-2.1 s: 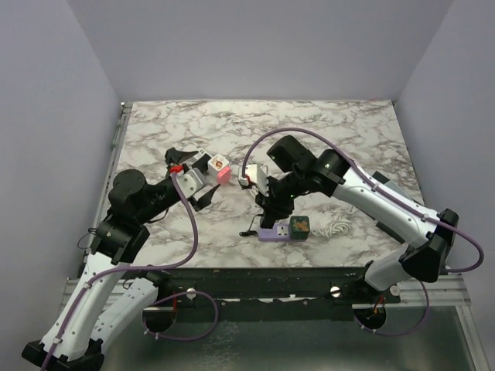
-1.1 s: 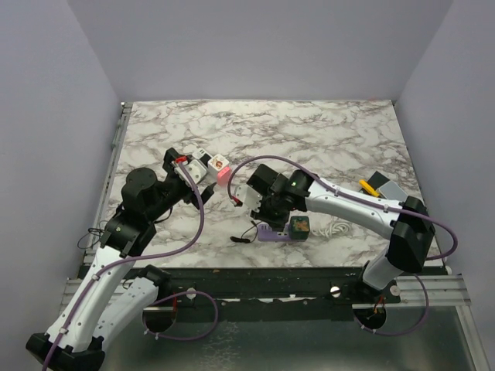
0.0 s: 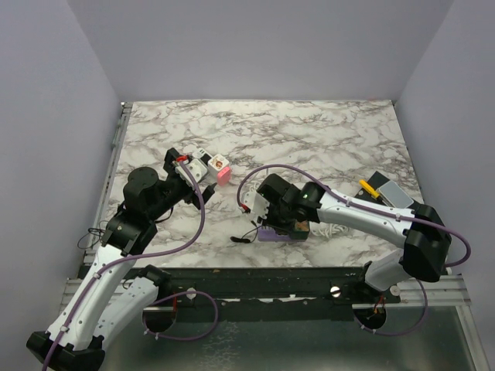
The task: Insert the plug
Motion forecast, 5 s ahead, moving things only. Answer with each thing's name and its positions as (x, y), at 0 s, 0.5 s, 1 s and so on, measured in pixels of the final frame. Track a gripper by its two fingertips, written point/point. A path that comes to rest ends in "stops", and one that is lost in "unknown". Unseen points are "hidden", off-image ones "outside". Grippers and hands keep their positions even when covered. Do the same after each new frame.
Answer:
robot's left gripper: (194, 158)/(216, 182) (194, 158)/(217, 183) (194, 159)/(217, 183) (194, 159)/(217, 183) (194, 159)/(217, 183) (194, 159)/(217, 183) (194, 159)/(217, 183) (194, 159)/(217, 183) (206, 172)/(224, 198) (218, 187)/(231, 211) (227, 194)/(234, 215)

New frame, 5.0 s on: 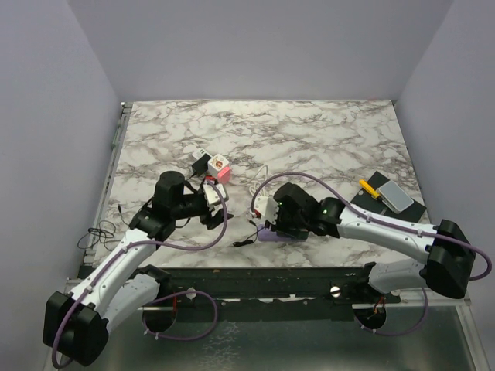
robot's left gripper: (227, 194)/(234, 214) (235, 204)/(239, 224) (251, 213)/(251, 237) (266, 220)/(266, 237) (269, 218)/(270, 234) (267, 218)/(268, 234) (268, 217)/(269, 237) (274, 221)/(275, 233) (276, 224)/(277, 230) (273, 228)/(273, 233) (268, 229)/(268, 233)
robot's right gripper: (279, 228)/(281, 223) (281, 229)/(282, 224) (280, 230)/(281, 224) (282, 230)/(284, 224) (284, 230)/(286, 225) (283, 230)/(284, 225) (283, 230)/(285, 225) (284, 231)/(286, 225) (285, 232)/(286, 225) (286, 237)/(288, 228) (287, 237)/(288, 230)

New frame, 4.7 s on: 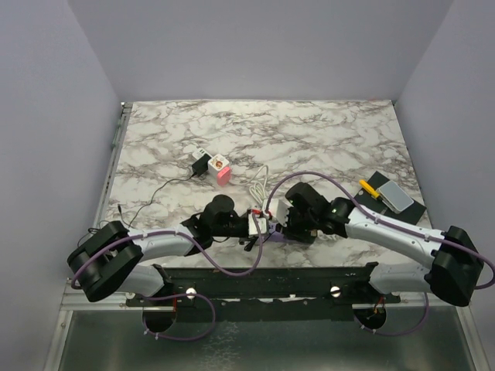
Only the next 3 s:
robot's left gripper: (271, 229)/(271, 233) (261, 227)/(262, 235) (249, 212)/(253, 238) (230, 180)/(240, 207) (170, 135)/(193, 152) (147, 175)/(171, 178) (153, 182)/(176, 184)
robot's right gripper: (287, 236)/(289, 230) (287, 237)/(287, 230) (284, 236)/(285, 227) (281, 234)/(285, 205) (308, 160)/(333, 146) (348, 167)/(375, 171) (348, 167)/(374, 172)

